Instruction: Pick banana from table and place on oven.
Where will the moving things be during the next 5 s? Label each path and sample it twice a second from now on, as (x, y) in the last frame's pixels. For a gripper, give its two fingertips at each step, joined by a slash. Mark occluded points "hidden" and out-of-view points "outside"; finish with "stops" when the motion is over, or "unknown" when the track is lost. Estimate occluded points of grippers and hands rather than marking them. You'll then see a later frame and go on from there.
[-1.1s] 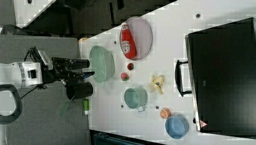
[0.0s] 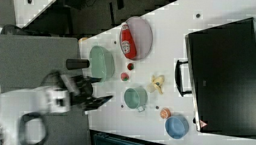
yellow plush peeled banana: (156, 84) (156, 84) (156, 84) (156, 83) (155, 82) (143, 83) (122, 82) (104, 69) (152, 74) (216, 84) (216, 87)
black two-finger gripper: (101, 80)/(113, 96) (132, 81)/(141, 96) (139, 78)/(148, 91) (143, 79)/(151, 89) (146, 81)/(152, 87) (137, 83)/(142, 88) (116, 83)/(122, 88) (96, 72)/(105, 77) (143, 76)/(152, 84) (207, 85)/(214, 94) (199, 79)/(210, 90)

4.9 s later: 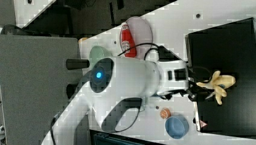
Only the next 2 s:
black two-finger gripper: (205, 81)/(215, 91) (178, 74)/(191, 90) (141, 75)/(152, 91) (104, 75)/(113, 93) (78, 76)/(86, 94)

